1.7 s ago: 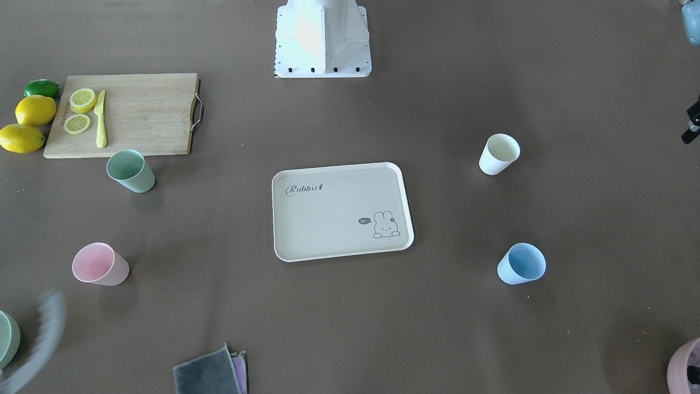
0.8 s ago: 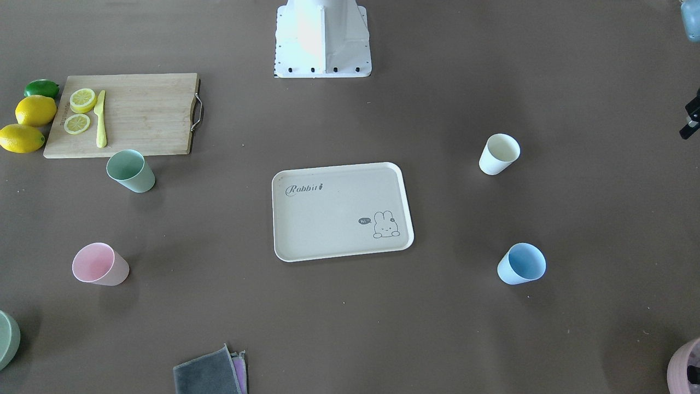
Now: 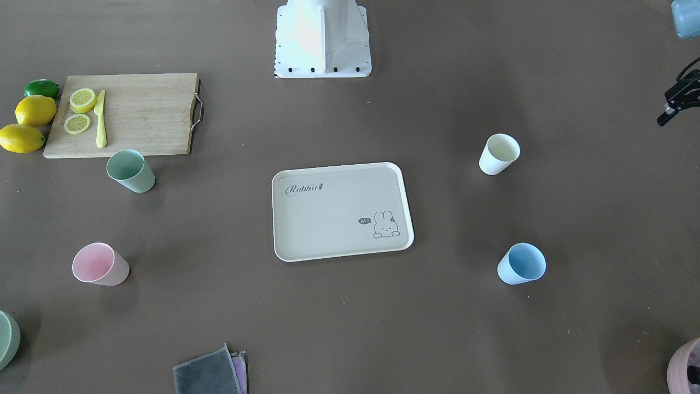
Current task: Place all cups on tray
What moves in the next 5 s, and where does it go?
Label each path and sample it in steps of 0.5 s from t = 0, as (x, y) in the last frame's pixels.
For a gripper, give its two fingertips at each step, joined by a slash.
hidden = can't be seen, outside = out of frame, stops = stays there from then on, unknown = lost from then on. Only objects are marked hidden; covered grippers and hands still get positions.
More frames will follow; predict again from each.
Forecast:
green cup: (131, 172) (131, 172) (131, 172) (131, 172) (131, 172) (131, 172) (157, 172) (190, 175) (240, 185) (266, 185) (284, 184)
cream cup: (499, 154) (499, 154) (499, 154) (499, 154) (499, 154) (499, 154) (499, 154) (499, 154) (499, 154) (461, 158) (422, 161)
robot's left gripper: outside/(660, 123) outside/(660, 129) (699, 149)/(657, 135) (688, 152)/(648, 139) (688, 152)/(647, 140) (687, 151)/(647, 140) (644, 149)/(607, 142) (555, 149)/(521, 146) (524, 150)/(497, 147) (496, 156)/(493, 155) (425, 162)/(424, 162)
robot's right gripper: outside outside (34, 155)/outside (98, 159)/(62, 169) (120, 168)/(87, 176) (128, 171)/(100, 178) (131, 172)/(130, 173) (185, 178)/(184, 178) (227, 186)/(226, 187) (256, 189)/(255, 189) (270, 185)/(268, 185)

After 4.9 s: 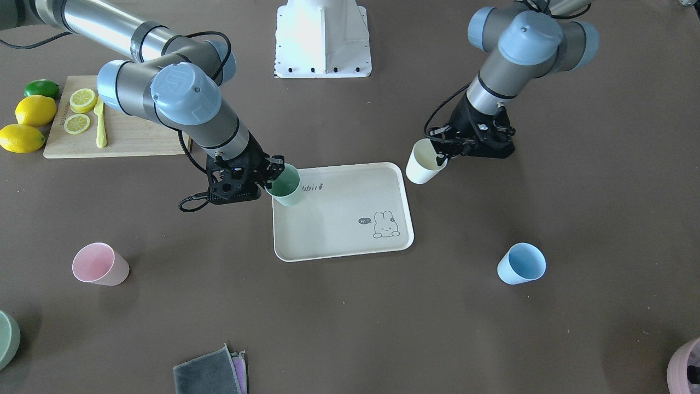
cream cup: (425, 161) (406, 164) (387, 167) (367, 170) stops
pink cup: (101, 265) (101, 265) (101, 265) (101, 265) (101, 265) (101, 265) (106, 264) (163, 251) (219, 239) (263, 231) (278, 229)
blue cup: (522, 264) (522, 264) (522, 264) (522, 264) (522, 264) (522, 264) (522, 264) (522, 264) (522, 264) (508, 258) (463, 240)
robot's left gripper: (441, 163)/(440, 163) (387, 161)/(386, 161) (381, 168)/(380, 168) (393, 174)/(374, 173) (424, 182)/(384, 180) (456, 192)/(415, 189) (544, 218)/(499, 213) (571, 253)/(529, 250) (561, 264)/(531, 263) (538, 265)/(536, 265) (484, 248)/(483, 248)
robot's right gripper: (269, 185)/(267, 186) (268, 187)/(249, 190) (188, 213)/(144, 219) (92, 250)/(45, 255) (76, 263)/(30, 264) (91, 259)/(47, 259) (96, 256)/(72, 256) (121, 257)/(120, 257) (195, 244)/(193, 244) (258, 220)/(257, 220) (282, 214)/(280, 214)

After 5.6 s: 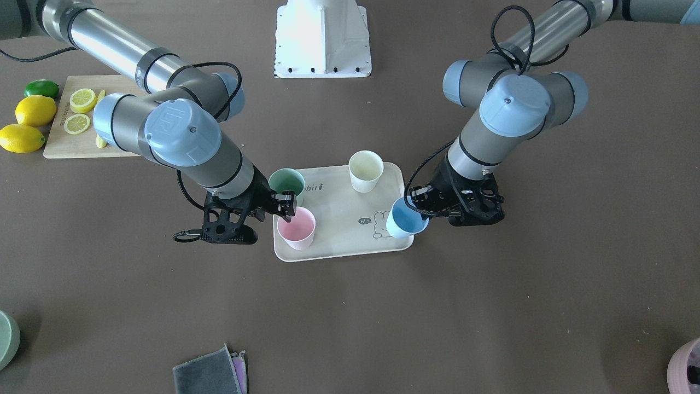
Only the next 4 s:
blue cup: (407, 218) (391, 207) (381, 199) stops
robot's left gripper: (412, 207)/(411, 207) (407, 202)/(397, 202) (542, 218)/(501, 212) (676, 218)/(629, 207) outside/(677, 191) outside/(677, 179) outside/(677, 180) outside/(676, 187) outside/(676, 187)
robot's right gripper: (283, 221)/(251, 220) (245, 226)/(203, 226) (186, 240)/(143, 240) (64, 245)/(18, 251) outside outside stops

